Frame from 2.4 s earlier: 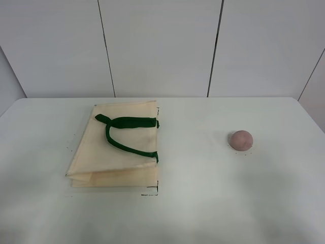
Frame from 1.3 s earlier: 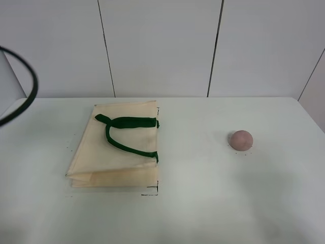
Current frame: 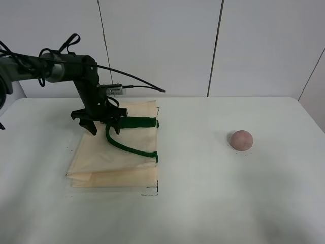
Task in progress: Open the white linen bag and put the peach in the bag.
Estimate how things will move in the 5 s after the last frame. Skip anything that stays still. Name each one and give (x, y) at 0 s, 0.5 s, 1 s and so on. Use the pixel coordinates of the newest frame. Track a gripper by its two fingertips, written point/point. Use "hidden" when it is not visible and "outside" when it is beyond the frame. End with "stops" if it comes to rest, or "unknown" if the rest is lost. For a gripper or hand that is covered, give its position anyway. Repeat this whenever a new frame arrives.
white linen bag with green handles: (117, 144) (117, 144) (117, 143) (116, 138) (116, 130) (120, 128) stops
pink peach: (241, 140) (241, 140) (241, 140) (241, 140) (241, 140) (241, 140) (241, 140) (241, 140) (244, 127) (205, 86) (153, 101)
left gripper: (95, 135)/(118, 134) (105, 140)/(115, 139) (101, 103)/(108, 103) (92, 62)/(98, 63) (84, 37)/(91, 38) (83, 35)/(90, 35) (83, 35)/(90, 35) (83, 35)/(90, 35) (83, 35)/(90, 35) (81, 31)/(88, 32) (80, 30)/(87, 31)
right gripper: outside outside outside outside outside (273, 140)/(298, 143) (236, 129)/(266, 123) (226, 146)/(254, 141) (237, 127)/(251, 121) (197, 86)/(212, 80) (144, 100)/(158, 94)

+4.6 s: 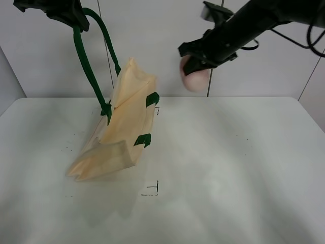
white linen bag with green handles: (119, 126) (119, 126) (121, 128) (123, 129) (122, 128) (122, 128) (122, 128) (122, 128) (122, 128) (126, 137) (127, 143)
pink peach: (194, 75) (146, 108) (127, 130) (117, 136) (113, 135) (113, 135) (113, 135) (113, 135) (113, 135) hidden hidden
left gripper: (80, 30)/(87, 31) (80, 30)/(87, 31) (81, 31)/(87, 31) (81, 31)/(87, 32) (80, 31)/(87, 32) (80, 31)/(87, 32) (80, 31)/(87, 32) (80, 31)/(87, 32) (80, 31)/(87, 32) (94, 63)/(101, 64) (93, 89)/(105, 89)
right gripper: (185, 75)/(201, 69) (137, 106)/(150, 101) (120, 120)/(142, 115) (155, 122)/(184, 117) (214, 122)/(242, 119) (241, 127)/(272, 126) outside outside outside outside outside

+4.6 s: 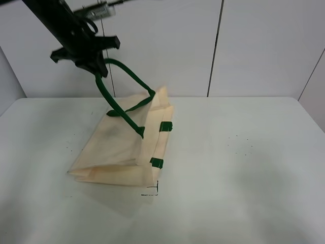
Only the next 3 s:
left gripper: (100, 77)/(106, 77) (90, 94)/(104, 94) (81, 111)/(102, 112) (50, 118)/(75, 117) (38, 119)/(64, 117) outside outside

